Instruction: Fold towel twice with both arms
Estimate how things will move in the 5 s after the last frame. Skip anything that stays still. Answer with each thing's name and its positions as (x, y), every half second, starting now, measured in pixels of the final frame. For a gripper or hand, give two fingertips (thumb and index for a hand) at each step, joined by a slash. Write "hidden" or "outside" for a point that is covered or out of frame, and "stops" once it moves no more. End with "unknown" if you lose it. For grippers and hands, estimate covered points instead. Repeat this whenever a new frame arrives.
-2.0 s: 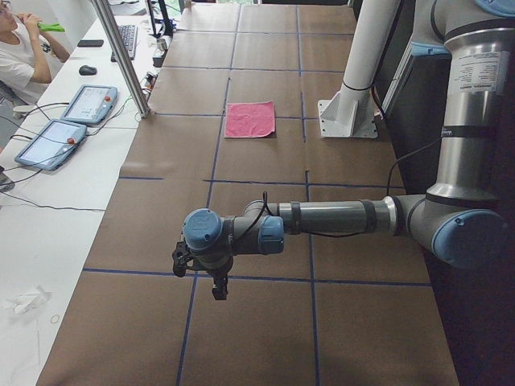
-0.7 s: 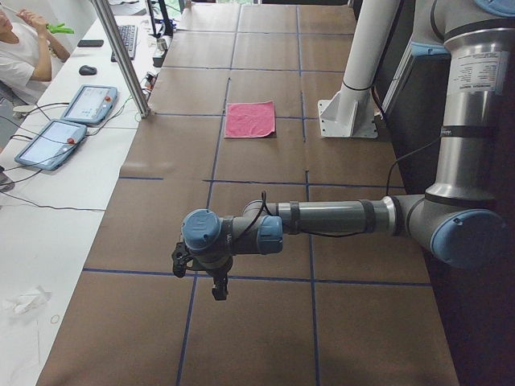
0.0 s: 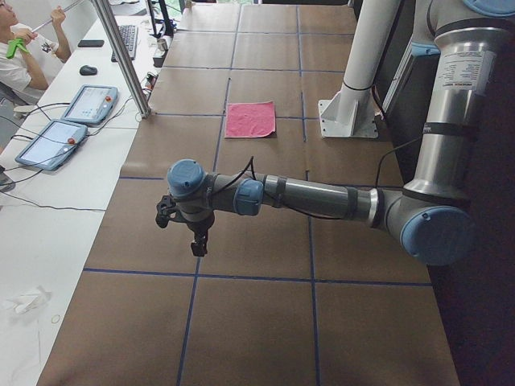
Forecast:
hand on the left: (32, 32)/(36, 35) (31, 31)/(35, 33) (30, 31)/(35, 32) (37, 26)/(43, 27) (43, 23)/(49, 23) (45, 22)/(51, 22) (47, 22)/(53, 20) (42, 23)/(47, 22) (45, 19)/(50, 19) (41, 22)/(46, 22) (27, 29)/(30, 30)
hand on the right: (56, 13)/(61, 9) (59, 17)/(64, 13) (61, 21)/(67, 17) (61, 19)/(66, 15) (60, 16)/(66, 12) (59, 15)/(64, 10) (58, 14)/(63, 8) (47, 12)/(48, 5) (44, 12)/(41, 6) (44, 11)/(41, 5) (46, 9)/(46, 3)
robot's left gripper: (206, 253)/(211, 227) (218, 190)/(218, 168) (242, 144)/(237, 128) (267, 132)/(260, 119) (276, 131)/(271, 121) (273, 136)/(269, 128) (272, 137)/(269, 132) (271, 134)/(271, 134) stops
robot's right gripper: outside (239, 4)/outside (232, 19)/(234, 15) (232, 37)/(236, 32) (236, 46)/(240, 41) (241, 57)/(245, 51) (246, 62)/(250, 56) (250, 68)/(255, 62) (261, 85)/(266, 78) (265, 101)/(270, 93) (267, 104)/(272, 98)

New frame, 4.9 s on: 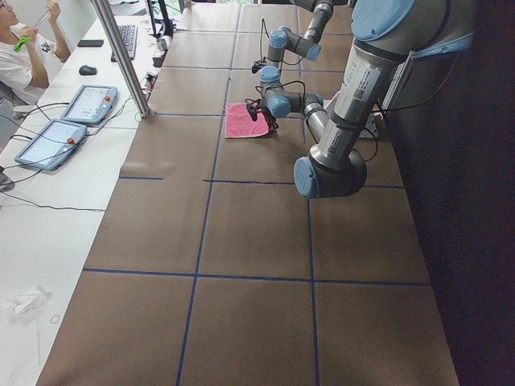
pink and grey towel: (249, 120) (249, 120) (249, 120) (248, 120) (245, 120) (242, 120) (239, 120) (238, 120) stops
hand on the left: (31, 30)/(37, 31) (13, 28)/(8, 30) (24, 20)/(20, 18) (31, 15)/(28, 11) (31, 15)/(28, 12) (31, 16)/(28, 13) (31, 15)/(30, 13) (30, 14)/(32, 12) (30, 13)/(34, 11) outside outside
hand on the right: (49, 9)/(49, 2) (39, 11)/(36, 6) (36, 12)/(34, 6) (37, 12)/(35, 6) (44, 12)/(43, 6) (51, 13)/(52, 6) (52, 13)/(53, 6) (51, 12)/(51, 6) (49, 12)/(48, 6) (52, 10)/(52, 5) (55, 8)/(57, 3)
robot's left gripper: (271, 132)/(271, 132) (271, 132)/(271, 132) (271, 132)/(271, 132) (268, 131)/(268, 131) (261, 128)/(261, 128) (254, 129)/(254, 129) (245, 130)/(245, 130) (235, 131)/(235, 131) (232, 132)/(230, 128) (227, 134)/(219, 121) (226, 134)/(218, 121)
robot's right gripper: (267, 104)/(272, 97) (269, 104)/(271, 101) (270, 103)/(270, 103) (266, 101)/(266, 100) (257, 96)/(257, 96) (248, 95)/(248, 95) (240, 98)/(240, 98) (235, 96)/(235, 96) (232, 98)/(232, 98) (226, 98)/(226, 98) (220, 97)/(222, 96)

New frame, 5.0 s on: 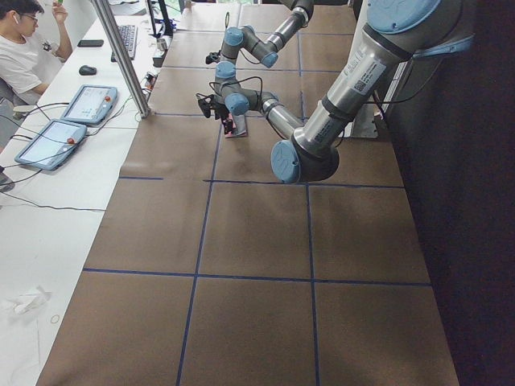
pink and grey towel: (235, 120) (235, 120) (235, 120) (235, 120) (235, 120) (235, 120) (234, 120) (234, 119) (233, 118) (233, 111) (233, 106)
robot's left gripper: (226, 134)/(218, 121) (233, 133)/(224, 119) (252, 132)/(245, 121) (252, 133)/(248, 127) (247, 134)/(242, 128) (247, 136)/(242, 130) (247, 135)/(243, 131) (239, 128)/(239, 128) (238, 113)/(237, 113) (235, 98)/(235, 98) (235, 93)/(235, 93)
robot's right gripper: (219, 97)/(222, 95) (209, 89)/(217, 83) (203, 75)/(213, 70) (203, 66)/(213, 61) (206, 60)/(215, 55) (206, 59)/(215, 54) (207, 58)/(215, 53) (209, 56)/(218, 51) (212, 48)/(220, 44) (228, 40)/(235, 36) (234, 40)/(240, 35)

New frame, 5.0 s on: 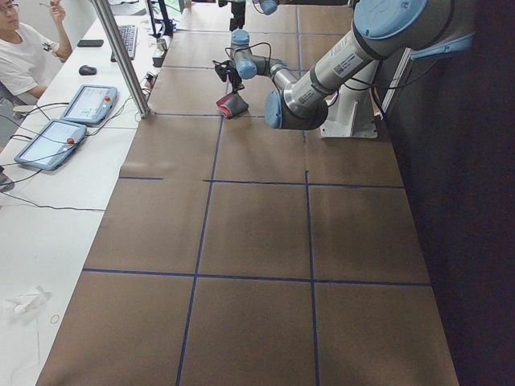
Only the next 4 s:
hand on the right: (51, 7)/(53, 2) (52, 8)/(54, 3) (49, 8)/(49, 3) (46, 7)/(44, 2) (43, 6)/(40, 2) stops
robot's left gripper: (235, 93)/(235, 93) (236, 94)/(232, 86) (235, 94)/(227, 81) (237, 112)/(230, 97) (231, 144)/(228, 126) (225, 195)/(225, 174) (228, 251)/(231, 224) (233, 289)/(237, 259) (235, 296)/(238, 265)
robot's right gripper: (234, 40)/(240, 35) (236, 40)/(242, 36) (238, 36)/(242, 31) (243, 26)/(245, 20) (249, 9)/(248, 3) (260, 3)/outside (264, 5)/outside stops

